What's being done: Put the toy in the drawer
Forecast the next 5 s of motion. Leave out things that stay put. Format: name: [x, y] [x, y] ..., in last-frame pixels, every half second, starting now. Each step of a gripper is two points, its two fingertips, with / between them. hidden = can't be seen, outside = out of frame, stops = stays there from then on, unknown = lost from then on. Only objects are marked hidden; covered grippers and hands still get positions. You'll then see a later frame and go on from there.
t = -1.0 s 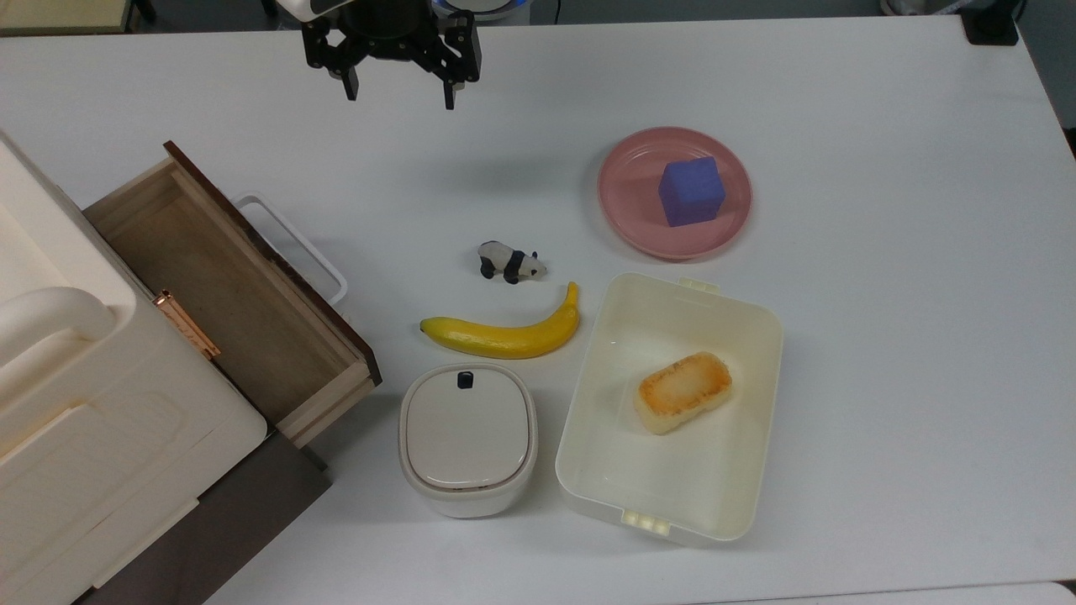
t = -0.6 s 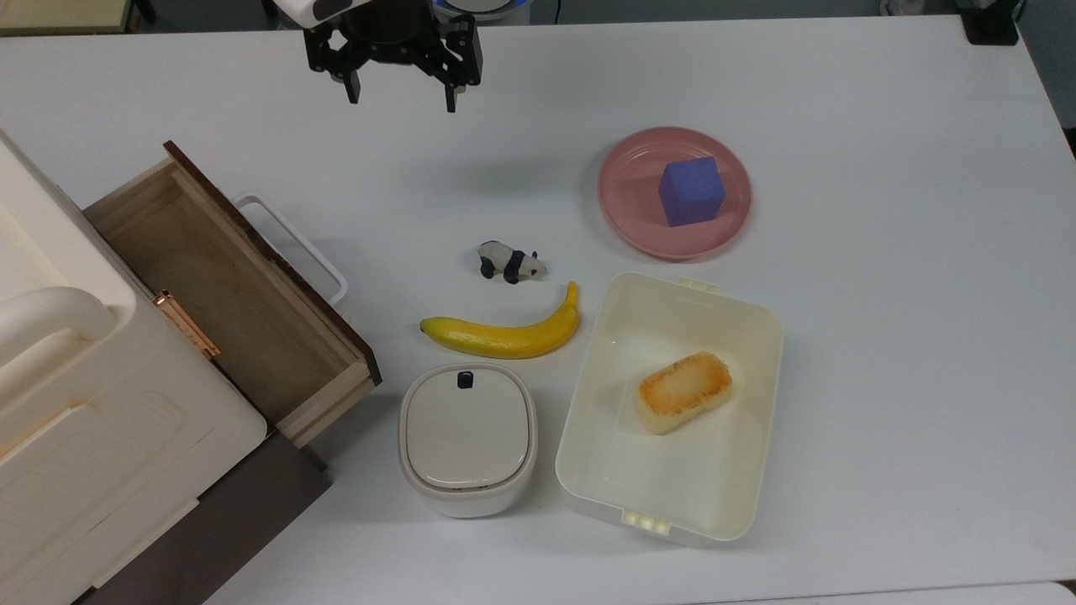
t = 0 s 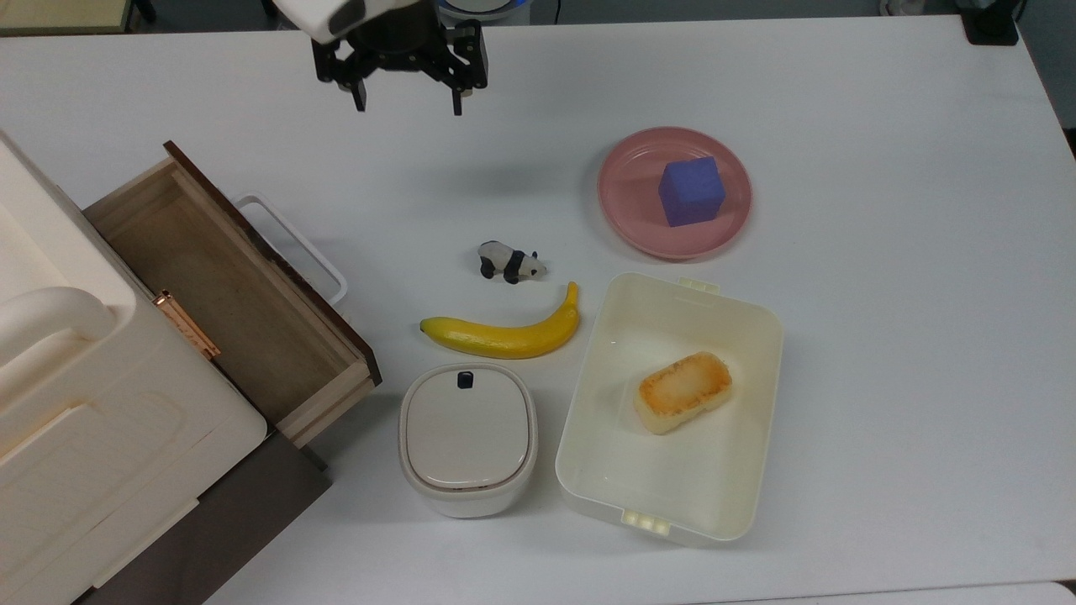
toy panda: [509, 262] [509, 262] [509, 262] [509, 262] [509, 262] [511, 262] [511, 262] [511, 262] [513, 262] [500, 259] [409, 255]
measuring tape: hidden hidden hidden hidden hidden hidden [815, 7] [863, 7] hidden hidden hidden
gripper: [365, 103]/[453, 107] [419, 166]/[491, 135] [476, 243]/[522, 209] [482, 264]/[522, 232] [491, 263]/[517, 241] [494, 263]/[515, 245] [474, 247]/[500, 228] [472, 261]/[515, 227] [496, 262]/[517, 244] [488, 262]/[511, 243] [376, 246]/[407, 232]

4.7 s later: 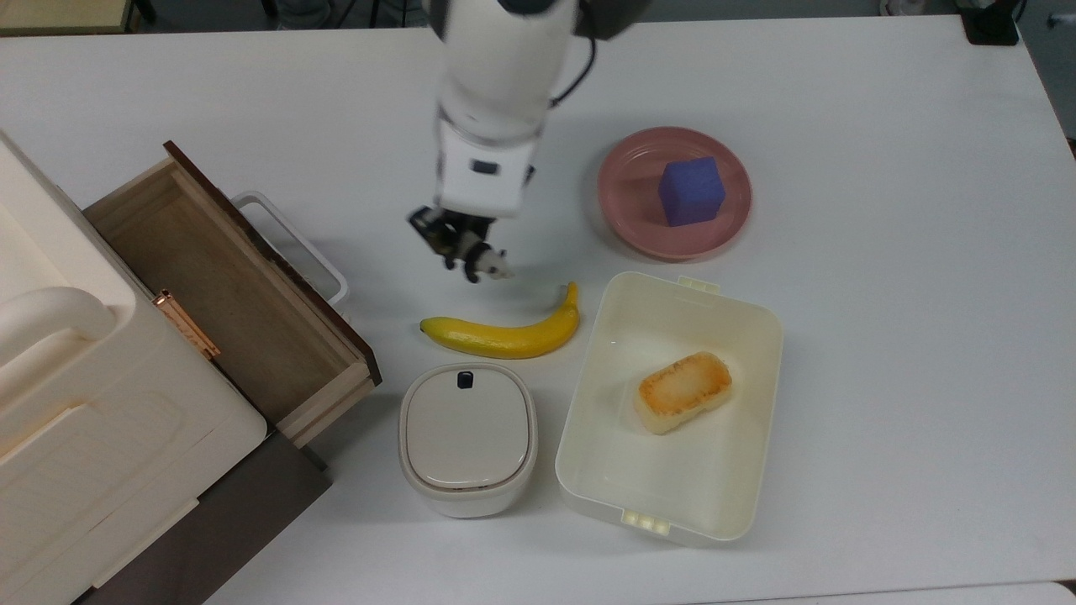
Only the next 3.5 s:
toy panda: [477, 255] [346, 254] [242, 272] [202, 294] [209, 321] stops
measuring tape: hidden [995, 57] [983, 56] [973, 76] [938, 61] [900, 55] [866, 55] [839, 55]
gripper: [447, 254]/[474, 237] [311, 243]/[347, 232] [207, 258]/[249, 252] [172, 288]/[213, 282] [163, 287]/[254, 275] [164, 200]/[269, 206] [334, 129]/[426, 145] [332, 109]/[420, 131]

